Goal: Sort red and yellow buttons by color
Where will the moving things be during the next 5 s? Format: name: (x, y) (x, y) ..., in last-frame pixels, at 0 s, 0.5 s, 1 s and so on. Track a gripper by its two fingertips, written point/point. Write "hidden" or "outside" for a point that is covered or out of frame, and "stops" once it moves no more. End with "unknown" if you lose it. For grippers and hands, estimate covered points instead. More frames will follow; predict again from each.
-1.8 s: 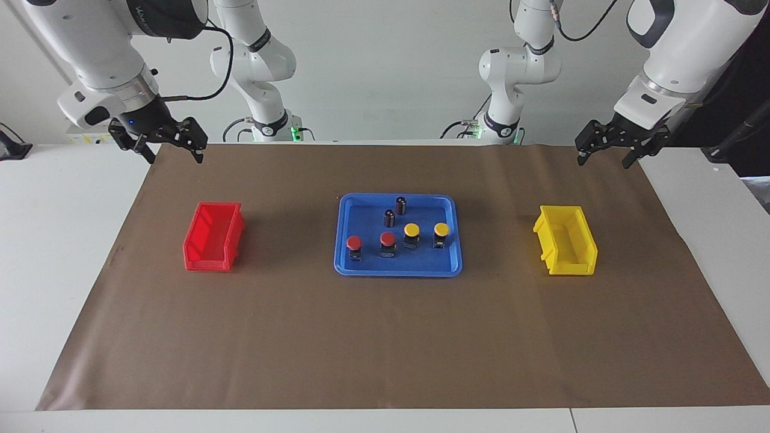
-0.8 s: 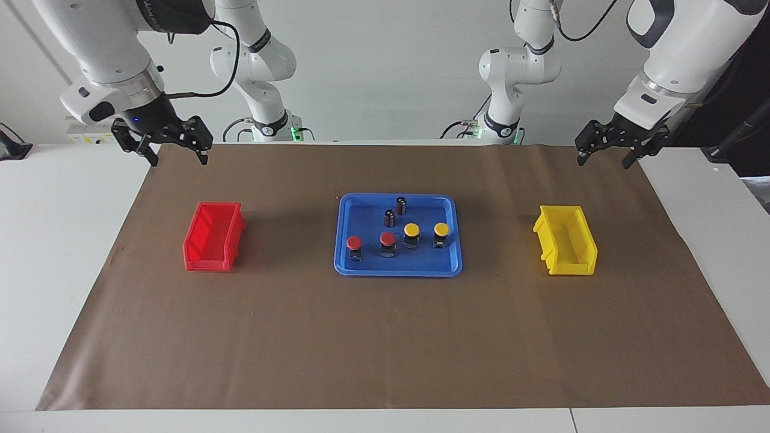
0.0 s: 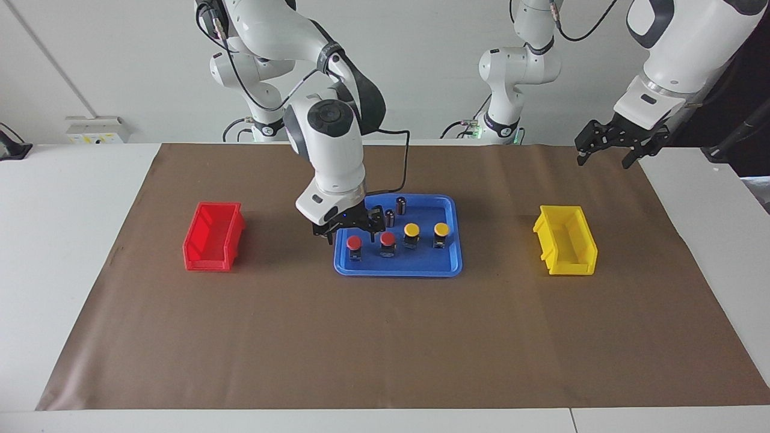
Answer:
red push button: (354, 248) (354, 248) (354, 248) (337, 233) (235, 221) (206, 219) (213, 223) stops
yellow push button: (440, 236) (440, 236) (440, 236) (440, 236) (440, 236) (440, 236) (440, 236) (448, 226) (486, 211) (553, 213) (566, 222)
robot's left gripper: (583, 163)/(625, 165) (583, 163)/(625, 165) (583, 163)/(625, 165) (583, 163)/(625, 165) (560, 165)/(601, 168) (447, 205)/(481, 203) (427, 230)/(452, 227) (434, 233)/(448, 232) (473, 203)/(489, 202) (574, 205)/(590, 205) (561, 217)/(576, 216)
robot's right gripper: (331, 241)/(369, 239) (338, 250)/(372, 249) (341, 249)/(368, 249) (326, 233)/(342, 232) (197, 208)/(214, 204) (198, 218)/(213, 215) (204, 225)/(219, 221) (209, 226)/(223, 222) (191, 220)/(226, 212) (293, 212)/(332, 209) (373, 246)/(408, 246)

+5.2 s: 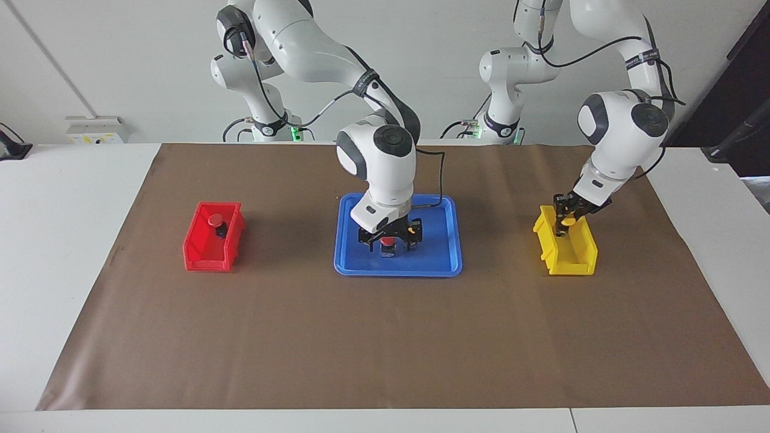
red push button: (387, 244) (387, 244) (385, 243) (276, 216) (207, 228) (207, 233) (209, 238) stops
yellow push button: (411, 236) (411, 236) (411, 236) (411, 236) (411, 236) (412, 236) (426, 234) (516, 213) (585, 235) (572, 244) (570, 248)
robot's left gripper: (560, 221)/(574, 220) (554, 223)/(577, 222) (584, 184)/(624, 182) (546, 194)/(586, 192) (417, 227)/(450, 222) (394, 235)/(424, 229) (414, 239)/(427, 235) (515, 213)/(531, 210) (585, 237)/(601, 235) (570, 246)/(585, 245) (563, 252)/(582, 250)
robot's right gripper: (373, 250)/(406, 250) (371, 246)/(398, 246) (376, 245)/(392, 245) (277, 221)/(294, 219) (193, 228)/(210, 225) (196, 236)/(213, 232) (201, 241)/(217, 237) (199, 241)/(215, 238) (187, 240)/(216, 233) (168, 198)/(212, 192) (144, 157)/(190, 155)

